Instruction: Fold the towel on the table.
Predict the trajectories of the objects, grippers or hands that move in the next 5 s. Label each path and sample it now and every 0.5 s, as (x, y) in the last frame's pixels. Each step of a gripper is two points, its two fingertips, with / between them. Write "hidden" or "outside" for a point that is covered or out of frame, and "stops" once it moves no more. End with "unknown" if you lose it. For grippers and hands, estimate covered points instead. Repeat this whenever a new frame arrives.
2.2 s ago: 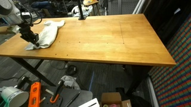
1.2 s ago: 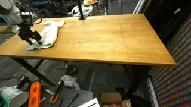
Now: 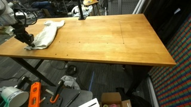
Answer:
gripper: (34, 46)/(32, 46) (34, 45)/(32, 45) (39, 44)/(37, 44) (40, 44)/(38, 44) (39, 42)/(37, 42) (33, 43)/(32, 43) (27, 46)/(26, 45) (32, 44)/(27, 44) (41, 42)/(32, 41) (47, 43)/(38, 41) (53, 44)/(44, 43)

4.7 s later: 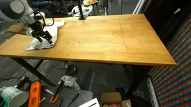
gripper: (51, 43)/(42, 42) (55, 44)/(45, 43) (57, 43)/(47, 43) (56, 37)/(47, 37) (48, 22)/(41, 19) (51, 18)/(47, 16) (50, 19)/(50, 18) (52, 19)/(53, 16) (57, 21)/(58, 18) (61, 23)/(62, 20) (63, 26)/(65, 23)

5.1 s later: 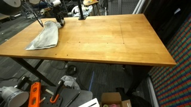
gripper: (63, 26)/(65, 23) (65, 26)/(67, 23) (64, 24)/(66, 21) (61, 24)/(62, 21) (60, 26)/(62, 23) (60, 26)/(62, 24) (62, 26)/(65, 24) (63, 26)/(66, 24) (66, 27)/(68, 25) (68, 26)/(70, 25) (69, 26)/(71, 25)

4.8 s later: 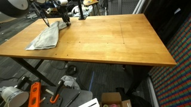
gripper: (69, 26)/(71, 25) (69, 24)/(70, 22) (70, 19)/(69, 16) (74, 17)/(72, 14) (74, 13)/(71, 11) (82, 14)/(77, 11) (84, 14)/(78, 12) (83, 14)/(78, 12) (83, 14)/(78, 12) (78, 14)/(73, 12) (72, 13)/(64, 11)

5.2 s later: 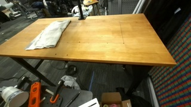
gripper: (71, 13)/(63, 12) (63, 15)/(53, 17) (49, 21)/(39, 22) (45, 23)/(34, 21) (51, 26)/(41, 26) (54, 28)/(44, 29) (55, 30)/(46, 31) (56, 33)/(47, 33) (58, 34)/(49, 34) (59, 36)/(50, 35) (59, 35)/(50, 34)

